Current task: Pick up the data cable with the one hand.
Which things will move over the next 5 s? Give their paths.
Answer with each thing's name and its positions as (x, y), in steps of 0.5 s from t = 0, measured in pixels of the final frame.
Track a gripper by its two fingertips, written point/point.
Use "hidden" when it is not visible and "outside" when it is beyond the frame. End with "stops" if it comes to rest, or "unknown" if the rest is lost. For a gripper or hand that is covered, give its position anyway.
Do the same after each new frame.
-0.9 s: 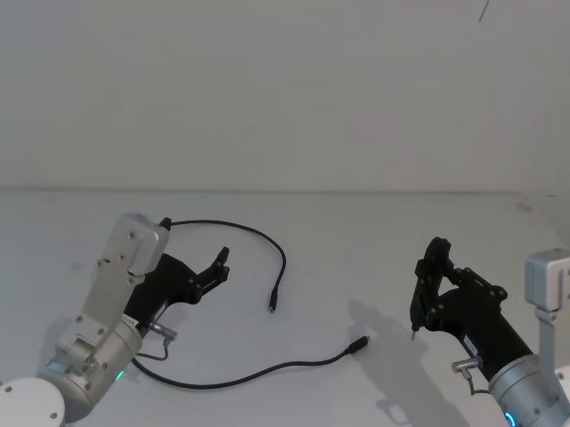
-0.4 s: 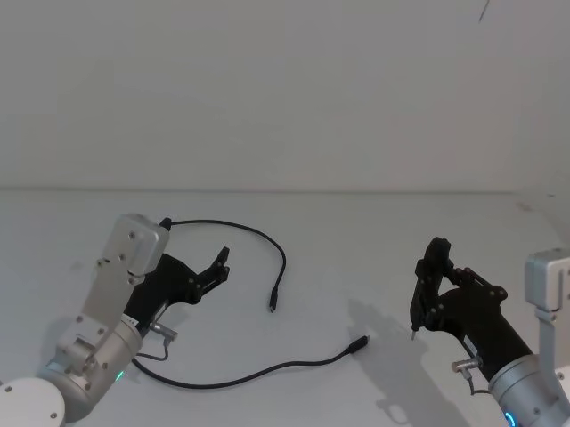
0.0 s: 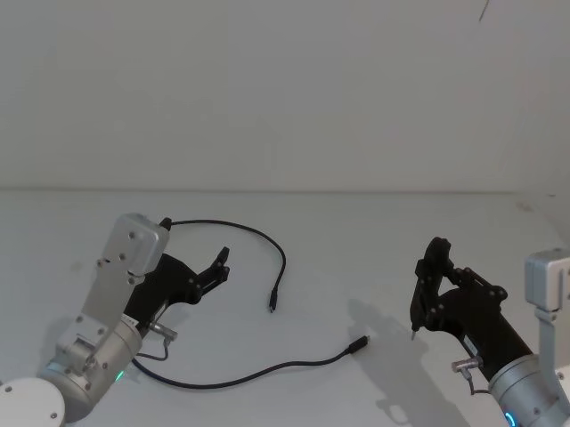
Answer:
robot's left gripper: (171, 217)/(227, 248) (179, 218)/(233, 251) (204, 227)/(252, 267) (238, 250)/(276, 299) (265, 293)/(291, 346) (273, 316)/(298, 366) (281, 324)/(307, 371) (283, 332)/(311, 378) (288, 340)/(311, 378) (294, 352)/(303, 367) (296, 356)/(298, 359)

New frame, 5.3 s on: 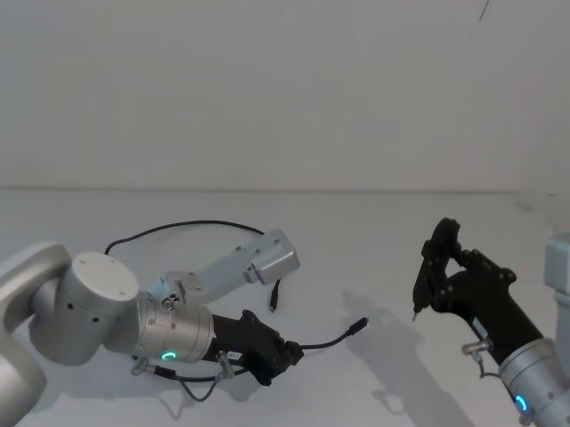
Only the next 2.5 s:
black test pen: (434, 264) (440, 241) (437, 240) (429, 246) (419, 246) (413, 246)
robot's left gripper: (300, 350)/(302, 354) (301, 341)/(303, 345) stops
robot's right gripper: (430, 241)/(447, 237) (439, 210)/(456, 207) (437, 213)/(452, 211) (427, 219)/(441, 217) (417, 219)/(431, 217) (412, 219)/(425, 217)

